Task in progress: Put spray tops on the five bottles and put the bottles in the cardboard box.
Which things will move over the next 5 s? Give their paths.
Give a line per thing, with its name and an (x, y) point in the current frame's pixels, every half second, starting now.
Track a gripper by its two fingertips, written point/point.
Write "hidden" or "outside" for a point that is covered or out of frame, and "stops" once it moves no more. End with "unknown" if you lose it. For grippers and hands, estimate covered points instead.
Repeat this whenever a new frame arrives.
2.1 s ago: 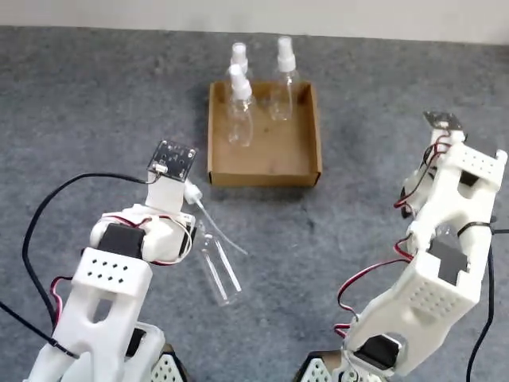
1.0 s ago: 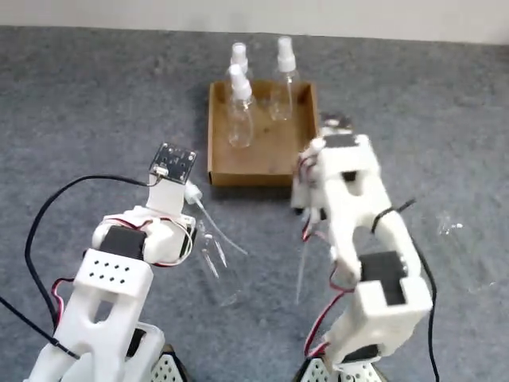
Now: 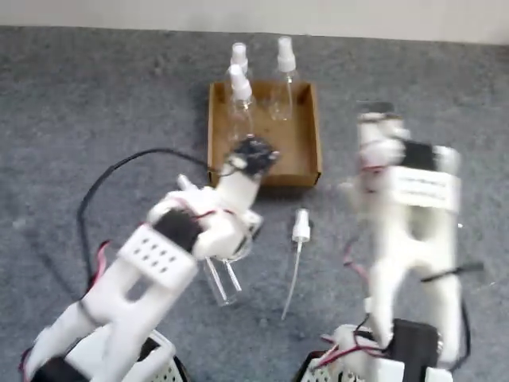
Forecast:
white spray top with tube: (297, 258) (297, 258) (297, 258) (280, 259) (261, 211) (157, 171) (95, 145) (113, 150) (145, 165) (159, 176) (173, 187)
clear plastic bottle: (465, 254) hidden hidden hidden (452, 207) (329, 200) (235, 212) (204, 236) (205, 236) (208, 234) (210, 232)
left gripper: (229, 226)/(248, 236) (255, 225)/(275, 234) (281, 225)/(301, 232) (289, 224)/(305, 232) (272, 170)/(287, 179) (146, 136)/(173, 137) (60, 119)/(97, 110) (67, 125)/(104, 113) (106, 135)/(140, 126) (122, 148)/(154, 141) (139, 161)/(169, 156)
right gripper: (355, 199)/(385, 197) (391, 218)/(423, 212) (428, 236)/(460, 227) (436, 245)/(466, 232) (425, 201)/(455, 189) (310, 208)/(341, 185) (220, 227)/(252, 199) (188, 247)/(222, 221) (186, 244)/(221, 219) (183, 239)/(220, 216) (181, 234)/(219, 212)

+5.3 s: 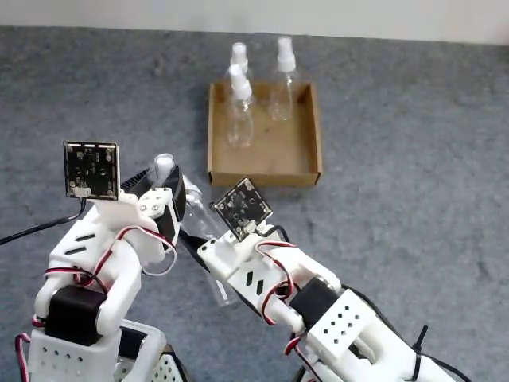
white spray top with tube: (181, 193) (188, 191) (236, 134) (224, 96) (200, 111) (247, 101) (295, 90) (309, 90) (302, 97) (295, 105) (291, 108)
clear plastic bottle: (212, 231) (217, 222) (254, 174) (239, 142) (218, 154) (257, 138) (297, 122) (308, 119) (302, 124) (295, 129) (290, 132)
left gripper: (149, 169)/(177, 166) (155, 169)/(185, 166) (169, 183)/(207, 183) (186, 188)/(231, 201) (189, 202)/(231, 216) (179, 198)/(225, 205) (169, 193)/(218, 194) (166, 191)/(216, 189) stops
right gripper: (179, 232)/(218, 210) (187, 224)/(225, 202) (225, 167)/(265, 154) (215, 138)/(255, 123) (191, 154)/(231, 142) (232, 134)/(273, 127) (274, 113)/(314, 111) (287, 109)/(326, 109) (281, 114)/(318, 114) (276, 120)/(310, 120) (273, 124)/(306, 123)

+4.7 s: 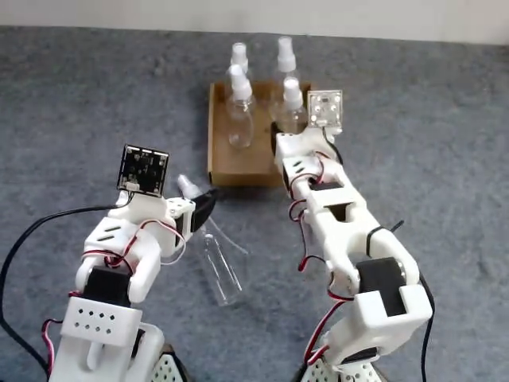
white spray top with tube: (293, 107) (290, 108) (295, 116) (296, 118) stops
clear plastic bottle: (218, 266) (218, 266) (218, 266) (218, 266) (218, 266) (218, 266) (218, 266) (218, 266) (218, 268) (218, 276) hidden
left gripper: (167, 193)/(217, 189) (167, 193)/(217, 189) (167, 193)/(216, 189) (167, 193)/(216, 189) (167, 193)/(216, 189) (167, 193)/(216, 189) (167, 193)/(216, 189) (115, 195)/(165, 193) (64, 197)/(114, 197) (73, 196)/(122, 194) (112, 189)/(157, 184)
right gripper: (274, 123)/(307, 123) (272, 124)/(305, 123) (273, 124)/(307, 124) (273, 125)/(308, 125) (274, 130)/(312, 128) (284, 120)/(324, 119) (293, 117)/(335, 114) (239, 189)/(277, 177) (188, 256)/(220, 238) (210, 265)/(237, 252) (273, 252)/(301, 240)

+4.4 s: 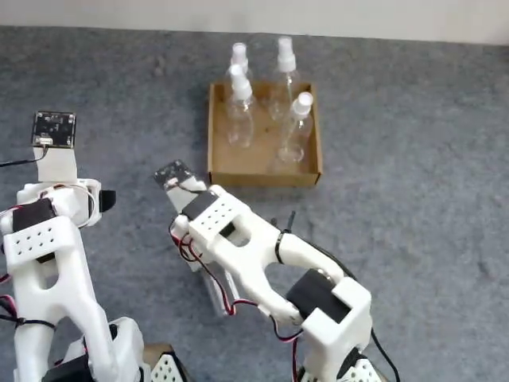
white spray top with tube: hidden hidden (206, 212) (206, 212) (190, 217) (157, 212) (144, 194) (133, 199) (124, 186) (115, 173) (113, 164)
clear plastic bottle: (218, 276) hidden hidden hidden hidden hidden hidden hidden hidden hidden (206, 244)
left gripper: (65, 197)/(115, 197) (104, 190)/(150, 186) (143, 183)/(185, 175) (165, 182)/(198, 170) (171, 186)/(188, 181) (154, 176)/(172, 177) (141, 162)/(160, 163) (129, 163)/(150, 164) (106, 152)/(131, 147) (82, 141)/(113, 130) (69, 133)/(103, 118)
right gripper: (197, 267)/(224, 255) (260, 255)/(288, 243) (323, 242)/(352, 231) (376, 229)/(406, 224) (374, 227)/(404, 223) (377, 224)/(406, 222) (382, 222)/(410, 221) (368, 229)/(397, 224) (303, 238)/(334, 226) (239, 247)/(271, 227) (185, 253)/(219, 228)

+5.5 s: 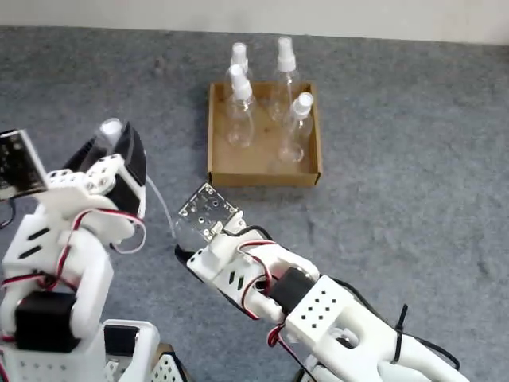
white spray top with tube: (135, 171) (134, 164) (133, 160) (132, 158) (131, 157) (145, 165) (170, 180) (188, 181) (197, 161) (206, 141) (201, 126)
clear plastic bottle: (200, 244) (200, 244) (200, 244) (200, 244) (200, 244) (203, 242) (209, 237) (216, 225) (222, 202) (228, 180) (223, 163)
left gripper: (95, 137)/(129, 122) (94, 129)/(127, 115) (92, 124)/(125, 111) (90, 122)/(124, 108) (89, 120)/(122, 106) (105, 131)/(138, 119) (133, 150)/(166, 141) (148, 167)/(183, 161) (144, 180)/(184, 177) (139, 194)/(185, 193) (145, 204)/(195, 207)
right gripper: (176, 247)/(213, 224) (176, 247)/(213, 224) (176, 247)/(213, 224) (176, 247)/(213, 224) (176, 247)/(213, 224) (177, 244)/(215, 222) (179, 240)/(218, 217) (183, 227)/(222, 204) (188, 199)/(227, 178) (193, 171)/(233, 152) (186, 153)/(226, 135)

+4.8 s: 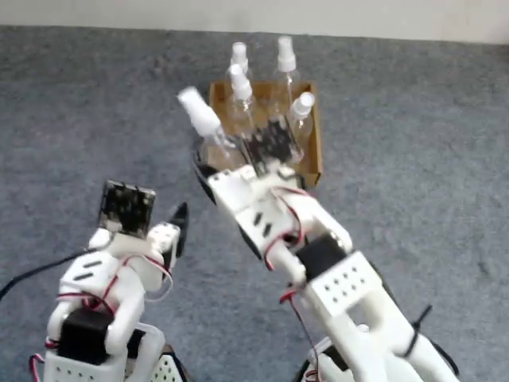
white spray top with tube: (212, 129) (184, 121) (215, 129) (249, 122) (252, 116) (249, 123) (248, 126) (248, 127) stops
clear plastic bottle: (232, 166) (209, 157) (229, 160) (252, 148) (253, 140) (250, 146) (249, 148) stops
left gripper: (137, 202)/(186, 202) (157, 208)/(208, 214) (159, 198)/(211, 199) (134, 190)/(186, 187) (121, 192)/(173, 188) (122, 192)/(173, 189) (122, 193)/(173, 189) stops
right gripper: (196, 154)/(236, 137) (171, 150)/(210, 133) (195, 150)/(236, 138) (229, 130)/(267, 124) (234, 122)/(269, 117) (231, 130)/(265, 126) (229, 133)/(265, 127) (227, 134)/(266, 126) (225, 132)/(267, 124) (227, 119)/(268, 113) (266, 159)/(285, 155)

